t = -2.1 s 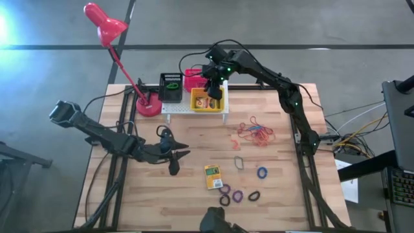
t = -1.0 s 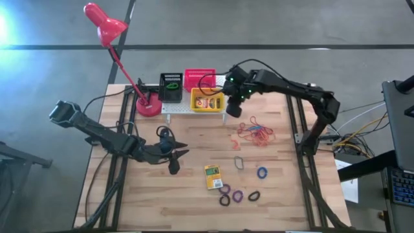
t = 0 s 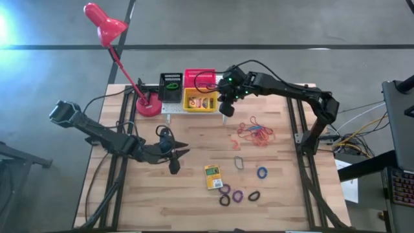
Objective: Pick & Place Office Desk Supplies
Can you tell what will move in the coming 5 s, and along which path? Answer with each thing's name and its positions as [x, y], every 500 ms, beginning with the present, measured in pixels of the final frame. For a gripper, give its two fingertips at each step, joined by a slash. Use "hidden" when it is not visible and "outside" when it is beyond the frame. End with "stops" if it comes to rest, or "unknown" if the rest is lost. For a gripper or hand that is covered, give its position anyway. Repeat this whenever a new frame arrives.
pink rubber band: [235, 144] [235, 144] [235, 144] hidden hidden hidden hidden hidden [202, 85] stops
robot's right gripper: [218, 101]/[218, 101] [234, 117]/[234, 116] [236, 143]/[238, 141] [233, 144]/[235, 141] [221, 153]/[221, 153] [194, 104]/[194, 104] [193, 80]/[193, 80] [200, 75]/[202, 72] [226, 115]/[227, 111] [240, 168]/[240, 166] [238, 190]/[237, 185]

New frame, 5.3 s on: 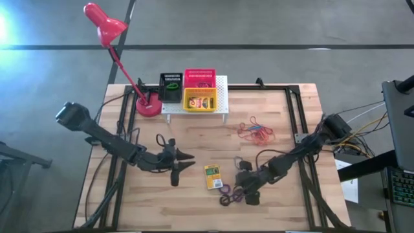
purple hair tie: [224, 189] [223, 189] [224, 186] [226, 172] [222, 165] [215, 163] [210, 163] [206, 158] [200, 150] hidden hidden
robot's left gripper: [195, 158]/[195, 163] [203, 163]/[203, 168] [203, 163]/[204, 169] [204, 162]/[205, 167] [210, 144]/[211, 152] [213, 148]/[212, 159] [211, 160]/[208, 168] [209, 164]/[209, 164] [191, 123]/[192, 124] [170, 88]/[171, 89] [174, 94]/[175, 95]
robot's right gripper: [236, 191]/[235, 186] [233, 192]/[232, 188] [232, 192]/[231, 187] [233, 181]/[233, 181] [231, 159]/[231, 159] [220, 158]/[220, 158] [213, 162]/[213, 162] [220, 158]/[220, 154] [217, 162]/[218, 157] stops

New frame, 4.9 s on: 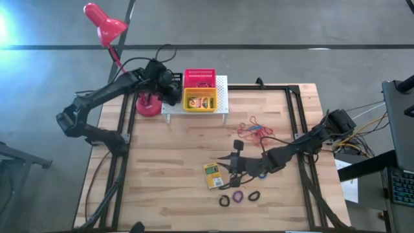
yellow crayon box: [213, 175] [213, 175] [213, 175] [213, 175] [213, 175] [213, 176] [214, 177] [215, 174] [216, 164] [216, 159] [214, 160]
robot's left gripper: [174, 93]/[175, 94] [170, 91]/[175, 95] [173, 93]/[177, 98] [198, 137]/[199, 145] [195, 153]/[196, 160] [194, 156]/[195, 163] [193, 157]/[195, 164] [193, 156]/[194, 163] [201, 156]/[202, 164] [214, 155]/[216, 167] [216, 160]/[217, 162]
robot's right gripper: [217, 162]/[217, 159] [217, 163]/[217, 159] [223, 156]/[224, 154] [246, 155]/[247, 152] [236, 162]/[238, 157] [218, 163]/[219, 157] [214, 169]/[213, 165] [215, 168]/[215, 168] [221, 158]/[221, 158] stops

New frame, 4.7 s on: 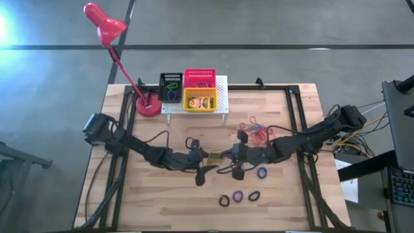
yellow crayon box: [215, 159] [213, 160] [210, 155] [203, 131] [195, 95] [194, 90] [195, 94] [200, 99] stops
robot's left gripper: [216, 157]/[218, 166] [216, 161]/[216, 162] [209, 159]/[209, 161] [202, 127]/[203, 129] [192, 93]/[193, 94] [191, 92]/[193, 94] [190, 93]/[194, 97] [196, 98]/[199, 102] [197, 122]/[200, 127] [194, 158]/[195, 163] [194, 157]/[195, 162]
robot's right gripper: [221, 154]/[221, 154] [221, 158]/[222, 155] [235, 156]/[236, 150] [237, 160]/[238, 156] [235, 161]/[236, 157] [235, 161]/[236, 157] [235, 161]/[236, 157] [235, 161]/[236, 157] [249, 149]/[251, 146] [237, 160]/[239, 153] [240, 159]/[241, 156]

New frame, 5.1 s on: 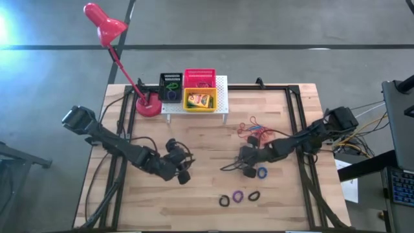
grey rubber band: [239, 162] [224, 136] [212, 106] [201, 77] [202, 80] stops
blue hair tie: [262, 172] [262, 172] [262, 172] [262, 172] [262, 172] [262, 172] [262, 172] hidden [262, 172] [257, 172] [226, 151]
robot's left gripper: [194, 154]/[196, 159] [188, 128]/[190, 133] [170, 116]/[173, 120] [166, 115]/[170, 119] [170, 122]/[173, 125] [174, 129]/[176, 133] [195, 148]/[196, 154] [213, 156]/[212, 162] [214, 153]/[213, 159] [210, 154]/[209, 159] [211, 148]/[211, 153]
robot's right gripper: [239, 158]/[239, 157] [221, 127]/[221, 127] [204, 72]/[204, 72] [204, 73]/[205, 73] [208, 77]/[209, 72] [231, 133]/[232, 130] [246, 160]/[247, 157] [257, 170]/[259, 166] [263, 170]/[265, 166] [256, 171]/[256, 170] [228, 146]/[228, 146]

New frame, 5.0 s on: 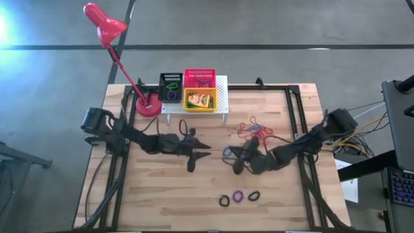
blue hair tie: [228, 151] [211, 145] [202, 145] [182, 130] [170, 83] [170, 83] [171, 85] hidden [171, 86] stops
robot's left gripper: [211, 148]/[211, 154] [212, 141]/[213, 149] [206, 146]/[207, 147] [179, 131]/[180, 132] [168, 86]/[168, 87] [166, 84]/[170, 87] [170, 77]/[175, 83] [196, 118]/[196, 126] [200, 144]/[199, 152] [197, 149]/[196, 157] [197, 149]/[196, 157]
robot's right gripper: [229, 148]/[230, 147] [212, 143]/[212, 143] [209, 149]/[209, 148] [207, 146]/[210, 139] [207, 154]/[210, 148] [209, 155]/[211, 150] [212, 153]/[215, 148] [241, 168]/[243, 163] [253, 195]/[255, 186] [256, 198]/[257, 190] [258, 195]/[258, 193]

